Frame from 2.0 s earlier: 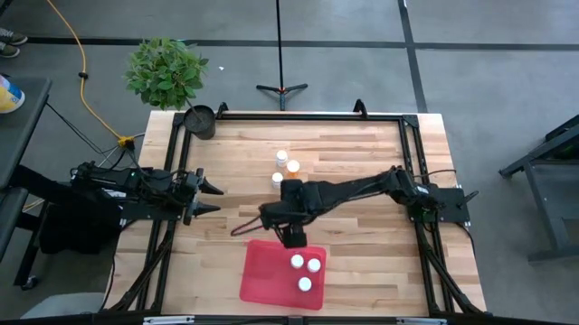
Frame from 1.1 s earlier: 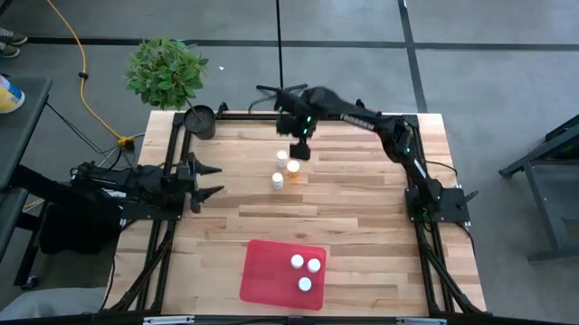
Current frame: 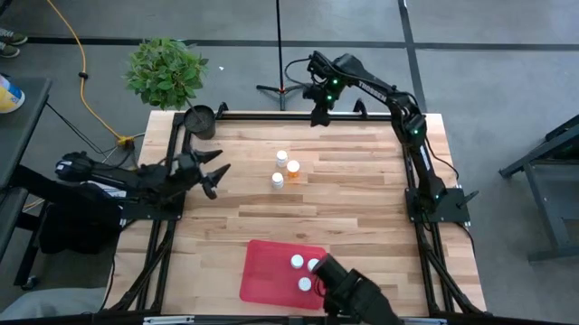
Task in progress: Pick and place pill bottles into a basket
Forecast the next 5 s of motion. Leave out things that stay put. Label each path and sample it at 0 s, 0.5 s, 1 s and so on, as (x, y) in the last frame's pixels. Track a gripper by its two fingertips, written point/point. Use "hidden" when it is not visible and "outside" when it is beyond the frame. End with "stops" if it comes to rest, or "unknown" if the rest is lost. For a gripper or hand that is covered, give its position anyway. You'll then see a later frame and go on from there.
robot's left gripper: (223, 150)/(231, 165) (223, 148)/(231, 162) (232, 145)/(240, 161) (251, 134)/(256, 150) (252, 128)/(256, 142) (253, 130)/(255, 144) (256, 128)/(259, 143) (265, 134)/(267, 147) (266, 133)/(269, 146) (275, 139)/(276, 153) (275, 139)/(277, 152)
robot's right gripper: (311, 125)/(314, 114) (316, 120)/(319, 110) (319, 119)/(322, 109) (319, 123)/(322, 112) (325, 128)/(329, 119) (326, 127)/(327, 115) (347, 147)/(349, 133) (345, 177)/(347, 163) (337, 189)/(339, 174) (344, 192)/(345, 177) (352, 185)/(354, 169)

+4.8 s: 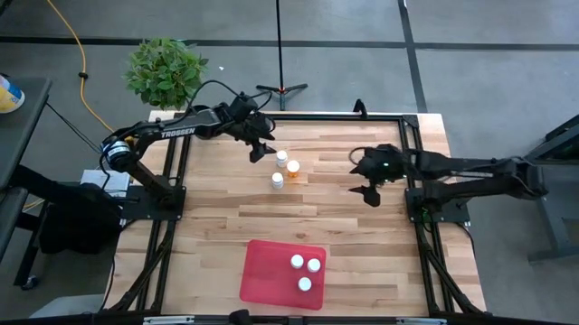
white pill bottle: (281, 159) (281, 159) (281, 159) (281, 159) (284, 161) (285, 160) (289, 161) (293, 161) stops
robot's left gripper: (275, 139)/(276, 153) (275, 145)/(277, 157) (277, 148)/(279, 161) (281, 151)/(283, 164) (284, 153)/(285, 165) (285, 155)/(286, 164) (285, 156)/(286, 163) (290, 148)/(291, 156) (292, 140)/(294, 157) (278, 151)/(281, 167) (275, 153)/(278, 168)

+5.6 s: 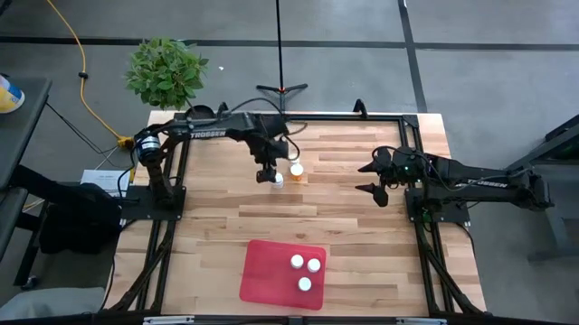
white pill bottle with blue label: (277, 181) (277, 181) (277, 181) (277, 181) (277, 181) (277, 181) (278, 180) (277, 180) hidden hidden (257, 185)
robot's left gripper: (275, 165)/(276, 182) (278, 163)/(278, 183) (274, 166)/(274, 186) (278, 165)/(279, 185) (280, 166)/(281, 186) (279, 169)/(280, 188) (279, 170)/(280, 188) (279, 174)/(280, 184) (275, 170)/(275, 180) (270, 155)/(270, 166) (256, 177)/(254, 188)
robot's right gripper: (355, 187)/(357, 171) (353, 189)/(355, 174) (352, 194)/(354, 179) (353, 199)/(353, 184) stops

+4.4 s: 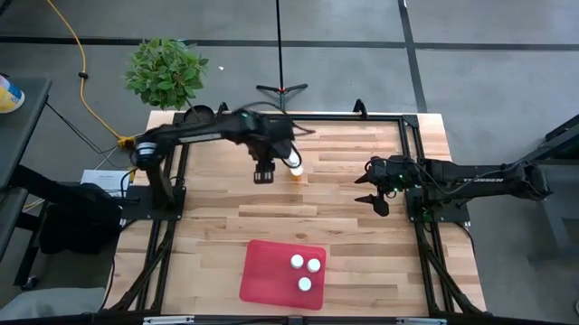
white pill bottle with blue label: hidden (257, 172) (259, 230) (266, 261) (276, 266) (275, 266) (272, 267) (271, 268) hidden hidden hidden
robot's left gripper: (271, 159)/(271, 170) (258, 165)/(256, 176) (263, 226)/(258, 238) (268, 257)/(262, 270) (280, 260)/(276, 273) (274, 258)/(271, 270) (272, 259)/(270, 272) (272, 263)/(270, 275) (275, 253)/(273, 265) (279, 249)/(277, 266) (283, 240)/(280, 263)

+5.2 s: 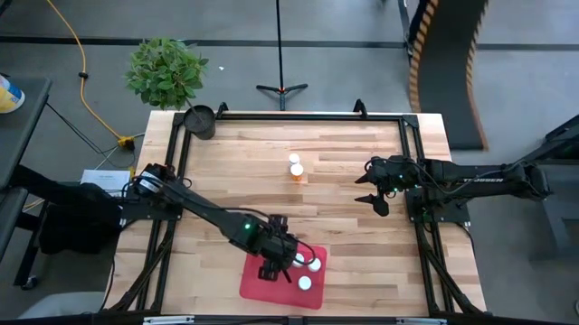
robot's left gripper: (288, 238)/(284, 262) (294, 193)/(292, 218) (290, 152)/(292, 173) (289, 127)/(300, 138) (281, 128)/(295, 136) (280, 137)/(296, 143) (284, 143)/(301, 148) (289, 149)/(305, 155) (284, 154)/(301, 161) (287, 149)/(303, 157) (288, 147)/(303, 156)

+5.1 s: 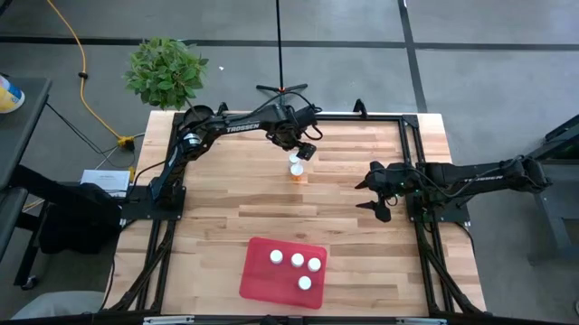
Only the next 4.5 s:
robot's left gripper: (287, 147)/(303, 156) (286, 153)/(301, 162) (288, 155)/(301, 163) (291, 160)/(299, 165) (290, 161)/(298, 165) (293, 149)/(300, 155) (287, 148)/(295, 155) (291, 167)/(297, 177) (291, 201)/(295, 213) (288, 242)/(292, 255)

